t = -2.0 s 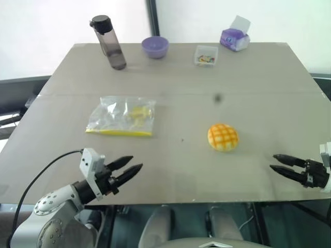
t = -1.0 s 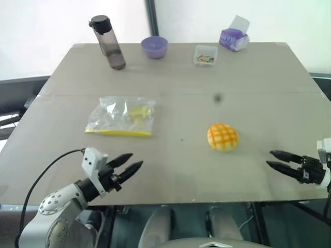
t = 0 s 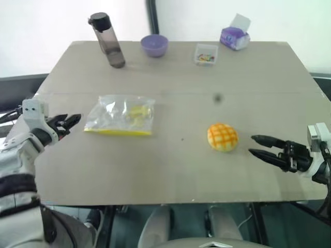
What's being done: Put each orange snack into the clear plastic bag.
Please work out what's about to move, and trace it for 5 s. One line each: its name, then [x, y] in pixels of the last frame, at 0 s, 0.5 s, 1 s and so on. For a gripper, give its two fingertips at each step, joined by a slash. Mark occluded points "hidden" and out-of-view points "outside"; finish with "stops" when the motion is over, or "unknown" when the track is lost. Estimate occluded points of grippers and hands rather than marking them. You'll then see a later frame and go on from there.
clear plastic bag with yellow zipper: [122, 116] [130, 116] [136, 117] [144, 119] [151, 121] [162, 122] [173, 120] [174, 117] [174, 116] [174, 116] [177, 97]
left gripper: [68, 115]/[82, 115] [92, 116]/[102, 116] [104, 120]/[111, 121] [114, 125]/[118, 125] [125, 125]/[127, 126] [137, 130]/[139, 131] [154, 121]/[156, 122] [158, 113]/[159, 115] [155, 115]/[157, 117] [153, 118]/[154, 120] [167, 86]/[170, 92]
right gripper: [251, 137]/[248, 150] [251, 135]/[248, 148] [251, 135]/[248, 147] [251, 135]/[247, 148] [249, 135]/[246, 147] [249, 134]/[244, 146] [231, 130]/[226, 141] [207, 118]/[203, 129] [203, 111]/[201, 117] [200, 103]/[199, 105] [201, 90]/[200, 93]

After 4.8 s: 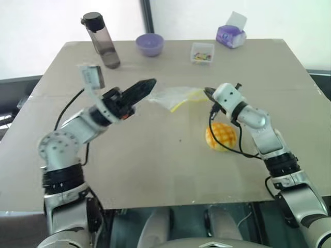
clear plastic bag with yellow zipper: [178, 98] [174, 95] [178, 91] [177, 92] [177, 92] [180, 94] [180, 94] [180, 93] [185, 96] [192, 101] [188, 102]
left gripper: [155, 79]/[156, 82] [185, 98]/[192, 109] [177, 98]/[183, 110] [169, 99]/[175, 109] [166, 99]/[171, 108] [168, 103]/[171, 107] [170, 104]/[172, 106] [169, 104]/[171, 106] [175, 104]/[176, 106] [180, 109]/[181, 111] [175, 112]/[176, 114]
right gripper: [205, 88]/[204, 91] [195, 93]/[194, 96] [198, 92]/[197, 95] [197, 93]/[196, 95] [197, 93]/[194, 97] [197, 93]/[190, 104] [201, 86]/[189, 104] [200, 89]/[193, 99] [197, 97]/[195, 100] [198, 102]/[196, 104] [201, 98]/[193, 110]

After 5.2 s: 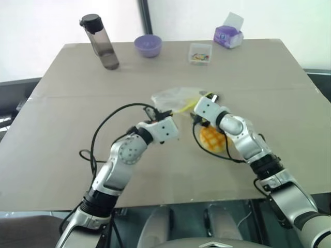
clear plastic bag with yellow zipper: [184, 101] [176, 95] [175, 94] [174, 94] [183, 98] [189, 102] [194, 107] [192, 108] [195, 112] [195, 116] [194, 112]
round orange waffle-patterned bun: [215, 138] [215, 138] [216, 138] [216, 138] [213, 127] [212, 114] [213, 115] [209, 114] [204, 114] [200, 118] [200, 116]
left gripper: [172, 111]/[173, 113] [165, 105]/[167, 107] [165, 105]/[166, 107] [164, 104]/[165, 106] [175, 109]/[176, 112] [187, 114]/[188, 117] [185, 117]/[186, 119] [190, 120]/[191, 122] [194, 123]/[195, 126] [192, 119]/[193, 121] [186, 112]/[187, 115]
right gripper: [203, 95]/[190, 113] [212, 94]/[199, 116] [220, 113]/[210, 127] [221, 131]/[215, 137] [219, 123]/[214, 128] [219, 110]/[213, 115] [220, 111]/[214, 116] [216, 111]/[210, 115] [210, 112]/[205, 115] [213, 109]/[200, 121] [232, 117]/[220, 135]

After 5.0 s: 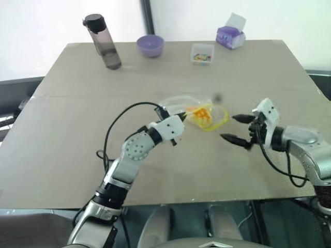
clear plastic bag with yellow zipper: [194, 112] [194, 112] [193, 112] [203, 99] [206, 95] [204, 96] [203, 97] [203, 99] [204, 100] [204, 100] [194, 99]
round orange waffle-patterned bun: [200, 116] [201, 116] [202, 116] [204, 106] [200, 104] [200, 104] [199, 104] [199, 105] [200, 106] [200, 106] [192, 105]
left gripper: [186, 112]/[187, 115] [185, 113]/[186, 115] [185, 113]/[186, 116] [186, 88]/[187, 91] [187, 75]/[188, 78] [186, 78]/[188, 80] [186, 80]/[187, 83] [186, 82]/[188, 85] [186, 85]/[187, 87] [187, 85]/[189, 87] [174, 84]/[176, 86]
right gripper: [232, 117]/[220, 135] [226, 111]/[216, 129] [223, 118]/[221, 121] [234, 95]/[229, 103] [238, 81]/[228, 98] [216, 77]/[209, 95] [194, 74]/[190, 92] [191, 75]/[188, 90] [190, 80]/[188, 92] [190, 83]/[189, 87] [192, 85]/[192, 89]

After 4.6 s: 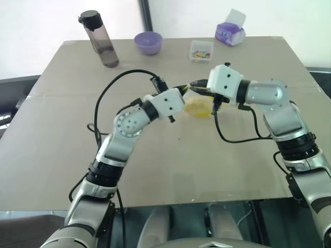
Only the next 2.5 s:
clear plastic bag with yellow zipper: [204, 100] [192, 99] [180, 98] [181, 82] [191, 80] [192, 128]
round orange waffle-patterned bun: [200, 106] [190, 104] [180, 102] [182, 89] [191, 82] [193, 122]
left gripper: [187, 85]/[189, 87] [171, 83]/[173, 86] [155, 82]/[157, 84] [152, 68]/[154, 70] [161, 81]/[163, 83] [169, 142]/[171, 145]
right gripper: [190, 83]/[189, 87] [193, 85]/[192, 89] [195, 87]/[195, 92] [208, 66]/[208, 70] [223, 74]/[221, 79] [218, 145]/[217, 151]

